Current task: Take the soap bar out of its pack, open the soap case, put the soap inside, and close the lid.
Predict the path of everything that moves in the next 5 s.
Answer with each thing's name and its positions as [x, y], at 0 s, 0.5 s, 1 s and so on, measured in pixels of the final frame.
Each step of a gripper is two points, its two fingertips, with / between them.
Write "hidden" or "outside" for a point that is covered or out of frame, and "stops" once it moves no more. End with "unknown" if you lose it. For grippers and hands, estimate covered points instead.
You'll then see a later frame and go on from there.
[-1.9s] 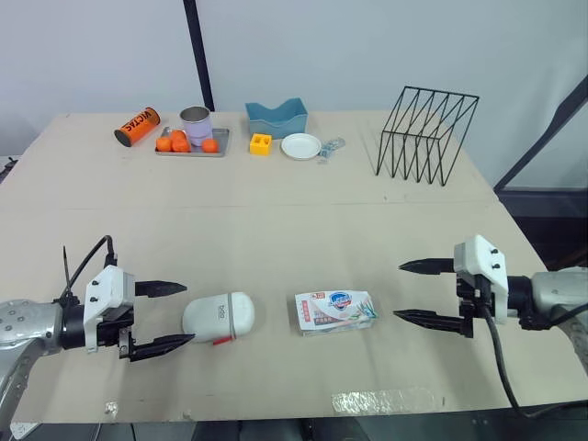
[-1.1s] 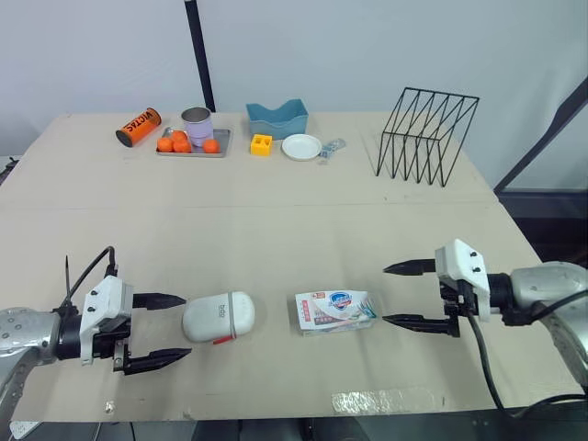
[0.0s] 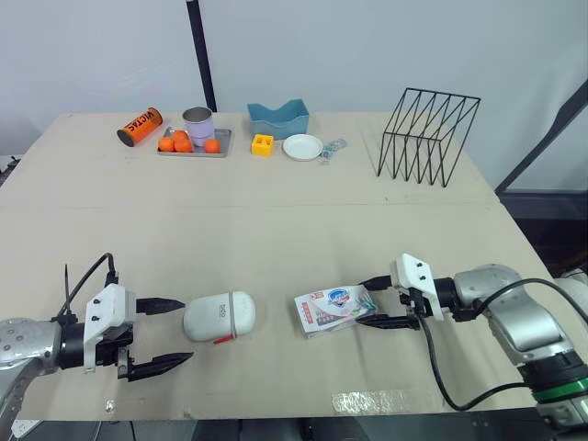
white printed soap pack: [335, 311] [333, 305] [346, 301] [370, 297] [391, 295] [398, 300] [416, 300] [445, 260] [447, 236] [435, 235] [435, 235]
left gripper: [186, 305]/[194, 354] [187, 304]/[195, 352] [188, 300]/[196, 349] [188, 295]/[196, 343] [189, 291]/[197, 339] [193, 292]/[201, 339] [196, 293]/[204, 339] [197, 293]/[204, 340] [195, 291]/[202, 339] [193, 288]/[200, 335] [186, 294]/[191, 341]
right gripper: [356, 286]/[355, 320] [359, 291]/[356, 323] [376, 289]/[373, 318] [403, 283]/[399, 308] [426, 279]/[422, 301] [433, 285]/[430, 307] [452, 286]/[448, 307] [475, 260]/[470, 274] [488, 239]/[467, 254] [481, 220]/[457, 247] [359, 269]/[360, 322]

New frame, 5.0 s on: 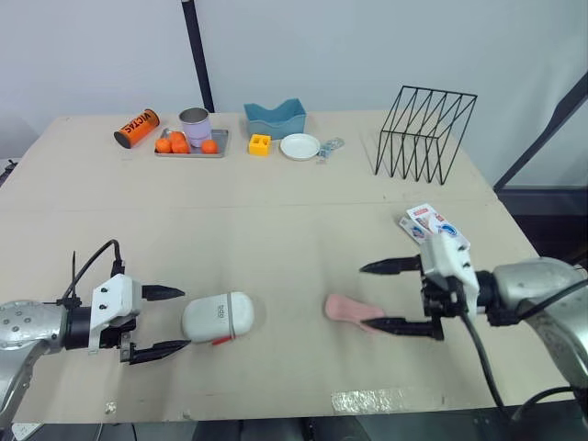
white soap case with red strap: [210, 318] [210, 318] [210, 318] [210, 317] [211, 315] [214, 310] [218, 305] [227, 304] [231, 304] [235, 302] [236, 299]
white soap case lid: [243, 313] [243, 313] [243, 313] [243, 312] [245, 310] [249, 306] [254, 301] [262, 300] [267, 300] [269, 298] [270, 295]
left gripper: [186, 294]/[191, 341] [191, 297]/[195, 343] [198, 299]/[200, 345] [202, 299]/[205, 342] [206, 296]/[209, 339] [209, 290]/[212, 333] [213, 284]/[215, 328] [221, 283]/[224, 328] [226, 283]/[229, 327] [229, 281]/[232, 325] [231, 278]/[233, 322]
right gripper: [359, 269]/[360, 322] [325, 275]/[328, 333] [320, 277]/[322, 334] [320, 278]/[323, 336] [315, 282]/[319, 329] [299, 289]/[308, 310] [284, 296]/[296, 290] [265, 298]/[278, 293] [256, 300]/[269, 297] stops

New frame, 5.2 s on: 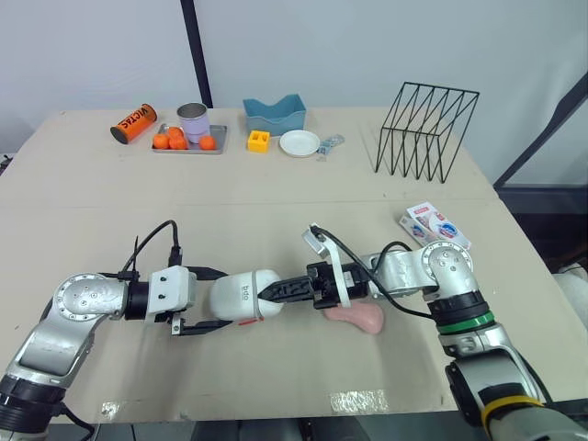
white soap case with red strap: [235, 297] [234, 300] [227, 305] [223, 306] [221, 306] [226, 307] [230, 308] [227, 301] [224, 294] [216, 292] [213, 290]
white soap case lid: [269, 294] [274, 290] [285, 282] [325, 274] [401, 257] [411, 269] [420, 281] hidden hidden hidden [420, 281]
gray ribbed soap tray: hidden hidden [236, 304] [233, 305] [230, 306] [234, 307] [238, 308] [235, 301] [232, 294] [225, 291] [232, 294]
left gripper: [231, 277]/[233, 321] [227, 279]/[230, 324] [220, 285]/[223, 329] [217, 286]/[219, 330] [216, 287]/[217, 331] [220, 287]/[221, 331] [224, 288]/[225, 331] [221, 281]/[222, 324] [219, 274]/[219, 317] [211, 272]/[208, 315] [210, 270]/[201, 311]
right gripper: [257, 295]/[265, 297] [262, 290]/[269, 292] [273, 282]/[281, 285] [312, 274]/[319, 276] [388, 258]/[393, 260] [408, 282]/[414, 279] [429, 305]/[435, 299] [388, 275]/[388, 294] [347, 245]/[340, 289] [330, 249]/[325, 296] [311, 264]/[310, 315]

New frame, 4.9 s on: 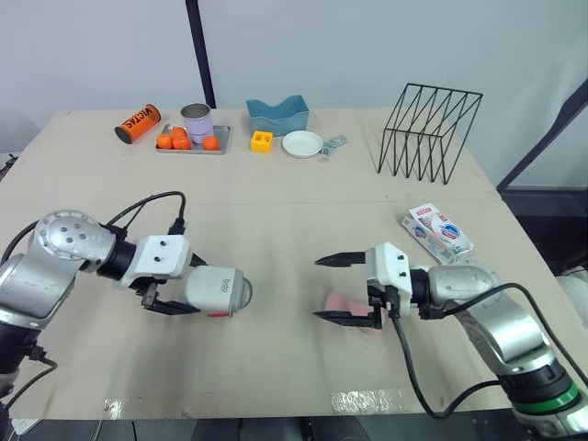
white soap case with red strap: [214, 289] [203, 294] [182, 302] [175, 300] [176, 305] stops
gray ribbed soap tray: [223, 290] [251, 303] [254, 308] stops
left gripper: [210, 270]/[201, 311] [201, 274]/[191, 314] [178, 281]/[170, 323] [170, 279]/[167, 322] [172, 285]/[168, 329] [165, 284]/[161, 329] [148, 279]/[144, 325] [213, 247]/[218, 298] [237, 275]/[241, 327] [240, 281]/[242, 333] [241, 282]/[243, 334]
right gripper: [314, 263]/[312, 313] [306, 265]/[305, 317] [306, 265]/[306, 315] [306, 266]/[307, 317] [309, 266]/[310, 316] [310, 266]/[311, 316] [311, 268]/[312, 319] [336, 255]/[336, 302] [359, 276]/[359, 322] [363, 285]/[359, 329] [363, 292]/[358, 326]

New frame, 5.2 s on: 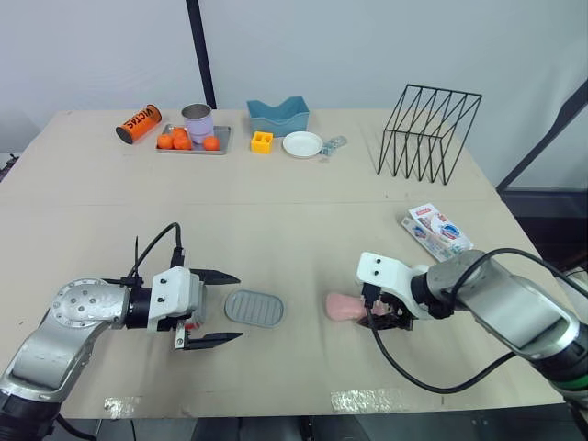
pink soap bar: [356, 308] [354, 308] [331, 302] [278, 285] [254, 300] [249, 302] [251, 305] [253, 307] [253, 304] stops
left gripper: [242, 281]/[243, 333] [239, 279]/[242, 331] [226, 274]/[230, 324] [198, 266]/[203, 312] [196, 266]/[201, 313] [198, 269]/[203, 319] [197, 274]/[201, 323] [196, 278]/[199, 326] [194, 276]/[198, 324] [192, 271]/[196, 318] [189, 267]/[194, 311]
right gripper: [362, 294]/[356, 322] [360, 295]/[355, 323] [339, 289]/[333, 317] [288, 274]/[282, 301] [265, 289]/[258, 318] [260, 291]/[254, 319] [261, 293]/[255, 321] [261, 293]/[256, 322] [259, 281]/[253, 317] [264, 269]/[256, 310] [273, 265]/[264, 309]

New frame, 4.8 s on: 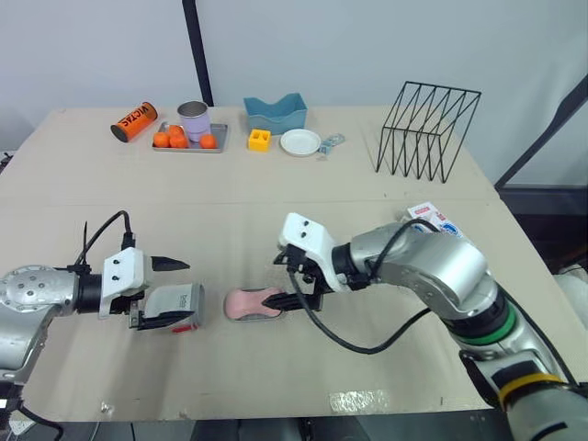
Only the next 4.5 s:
left gripper: [190, 266]/[195, 311] [188, 267]/[193, 311] [177, 275]/[180, 321] [165, 280]/[167, 328] [164, 282]/[164, 329] [177, 284]/[175, 329] [175, 286]/[172, 331] [176, 289]/[173, 330] [181, 289]/[177, 330] [185, 289]/[181, 331]
right gripper: [273, 263]/[262, 303] [272, 269]/[266, 317] [268, 269]/[262, 316] [261, 268]/[257, 317] [255, 265]/[254, 320] [258, 265]/[255, 319] [261, 266]/[257, 318] [263, 268]/[259, 319] [267, 276]/[262, 325] [270, 284]/[266, 331]

